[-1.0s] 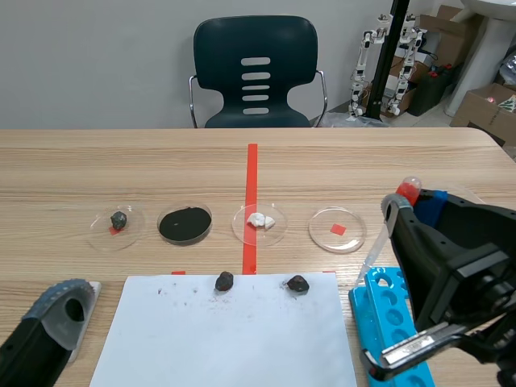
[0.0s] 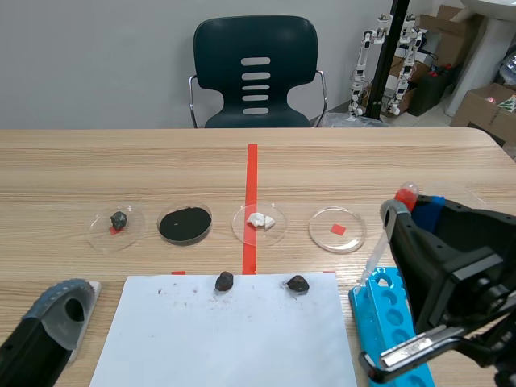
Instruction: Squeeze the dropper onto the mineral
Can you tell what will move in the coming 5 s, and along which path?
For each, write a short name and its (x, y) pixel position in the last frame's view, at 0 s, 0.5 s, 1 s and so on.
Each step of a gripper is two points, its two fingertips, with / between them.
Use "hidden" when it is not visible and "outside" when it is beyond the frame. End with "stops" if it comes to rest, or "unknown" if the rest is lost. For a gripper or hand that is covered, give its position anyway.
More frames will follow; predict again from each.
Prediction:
clear plastic dropper with red tape: (386, 233) (361, 199) (337, 164) (304, 145) (273, 150) (263, 157) (258, 162) stops
robot's right gripper: (393, 210)/(405, 206) (402, 171)/(413, 166) (376, 129)/(384, 125) (296, 123)/(302, 120) (265, 129)/(271, 126) (257, 140)/(263, 137) (253, 137)/(259, 134) (253, 143)/(259, 140) stops

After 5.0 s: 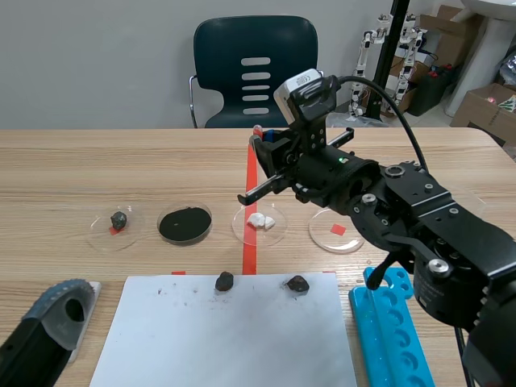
clear plastic dropper with red tape: (258, 164) (258, 162) (258, 162) (270, 148) (312, 179) (361, 221) (379, 240) stops
robot's right gripper: (255, 140)/(256, 139) (255, 137)/(256, 137) (255, 137)/(256, 137) (263, 131)/(265, 130) (286, 146)/(288, 145) (357, 219)/(360, 218) (386, 225)/(388, 223) stops

